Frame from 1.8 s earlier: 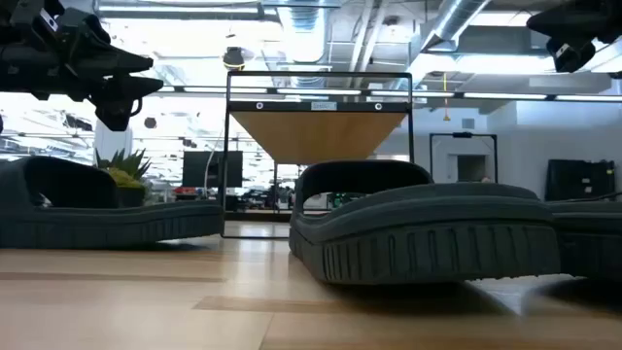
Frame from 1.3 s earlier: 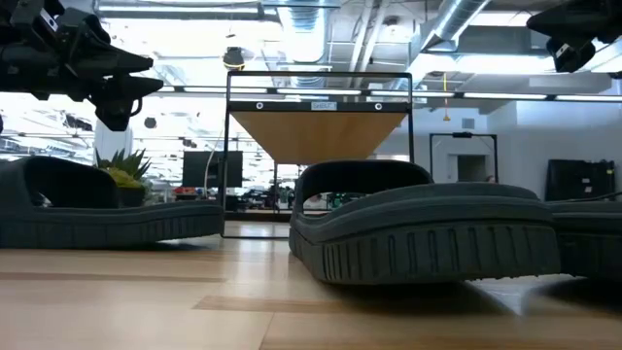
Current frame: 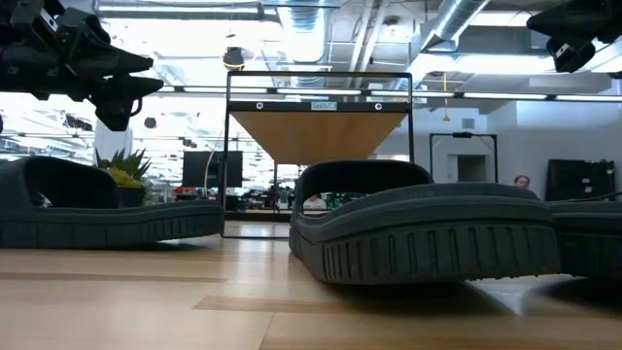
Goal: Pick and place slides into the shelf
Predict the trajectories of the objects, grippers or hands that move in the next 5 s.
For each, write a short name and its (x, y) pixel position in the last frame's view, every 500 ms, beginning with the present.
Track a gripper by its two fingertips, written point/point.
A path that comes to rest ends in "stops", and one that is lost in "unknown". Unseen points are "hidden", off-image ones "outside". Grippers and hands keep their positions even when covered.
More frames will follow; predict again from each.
robot's left gripper: (160, 87)/(151, 71) (160, 87)/(151, 71) (165, 86)/(159, 67) outside outside (166, 22)/(169, 1) (91, 40)/(88, 11) (39, 75)/(44, 49) outside outside/(8, 143) outside/(25, 167)

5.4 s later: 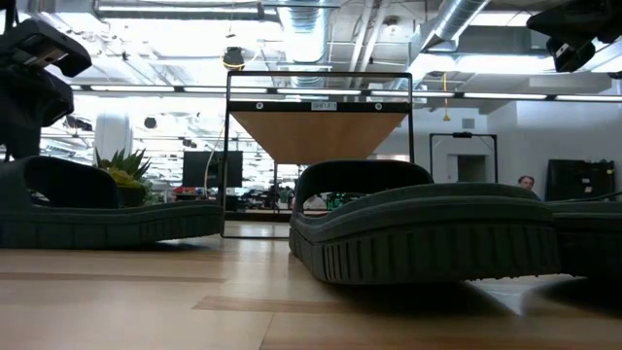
black slide sandal: (97, 211) (100, 212) (102, 213) (105, 213) (109, 213) (112, 213) (108, 203) (98, 166) (108, 122) (133, 82) (155, 45)
robot's left gripper: outside/(26, 169) (5, 192)/(34, 177) (17, 201)/(46, 185) (24, 198)/(52, 180) (39, 192)/(53, 182) (50, 186)/(50, 186) (25, 161)/(25, 161) (71, 92)/(71, 92) (85, 57)/(85, 57) (114, 23)/(114, 23) (140, 7)/(140, 7)

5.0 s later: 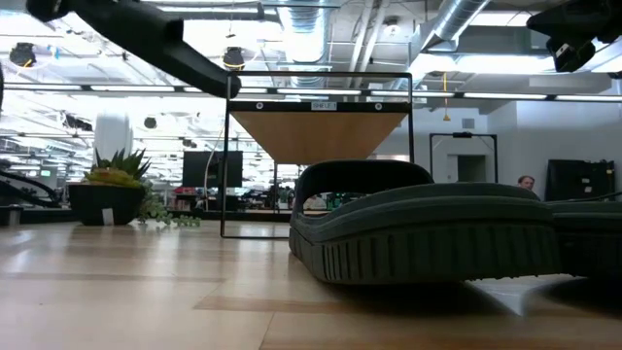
black slide sandal: (155, 45) (192, 20) (241, 2) (291, 13) (299, 44) (301, 76) (303, 104) (305, 114) hidden hidden hidden
robot's left gripper: (139, 7)/(139, 7) outside outside outside (278, 25)/(278, 25) (286, 67)/(286, 67) (292, 96)/(292, 96) (287, 108)/(287, 108) (287, 108)/(287, 108) (292, 113)/(292, 113) (292, 112)/(292, 112)

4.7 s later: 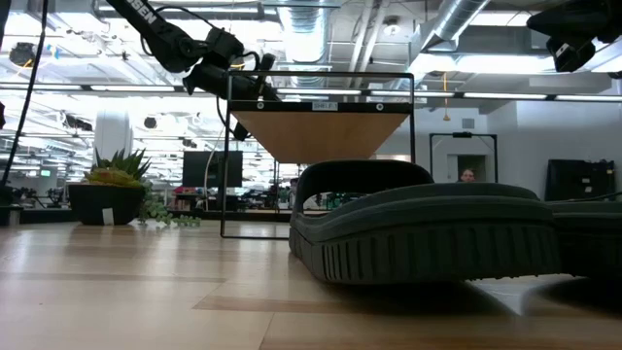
robot's left gripper: (292, 112)/(292, 112) (291, 115)/(293, 111) (290, 119)/(295, 107) (288, 122)/(294, 109) (283, 131)/(291, 118) (284, 128)/(291, 115) (285, 127)/(291, 116) (289, 125)/(295, 114) (287, 126)/(294, 115) (285, 129)/(292, 118) (282, 134)/(293, 117)

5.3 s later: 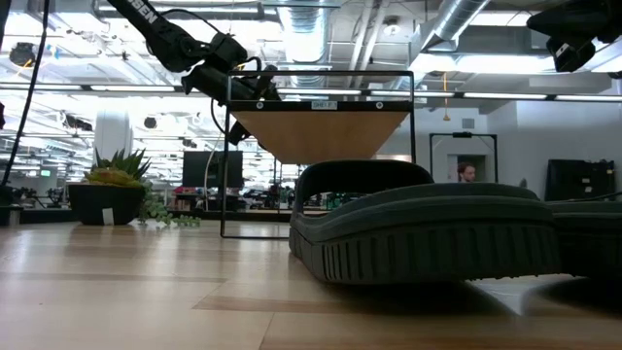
robot's left gripper: (281, 134)/(293, 117) (280, 133)/(290, 115) (275, 124)/(282, 101) (281, 14)/outside outside outside outside outside outside (173, 62)/(175, 26) (172, 27)/outside
robot's right gripper: (529, 23)/(529, 23) (529, 23)/(529, 23) (529, 23)/(529, 23) (529, 23)/(529, 23) (529, 23)/(529, 23) (547, 3)/(547, 3) (546, 3)/(546, 3) outside outside outside outside

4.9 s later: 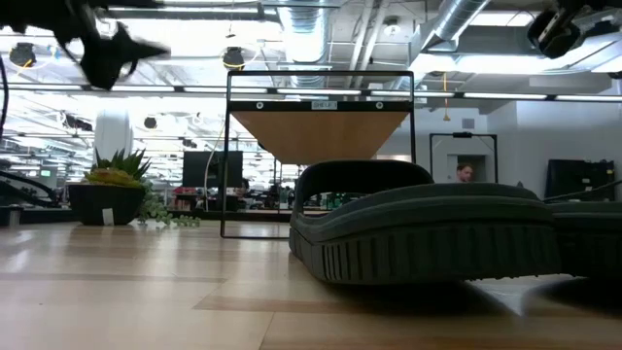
robot's left gripper: (171, 52)/(165, 13) outside outside outside outside outside outside outside outside stops
robot's right gripper: outside outside outside outside outside outside outside/(442, 25) (413, 129)/(428, 166) (460, 142)/(471, 176) (434, 137)/(449, 167) (433, 144)/(444, 172)

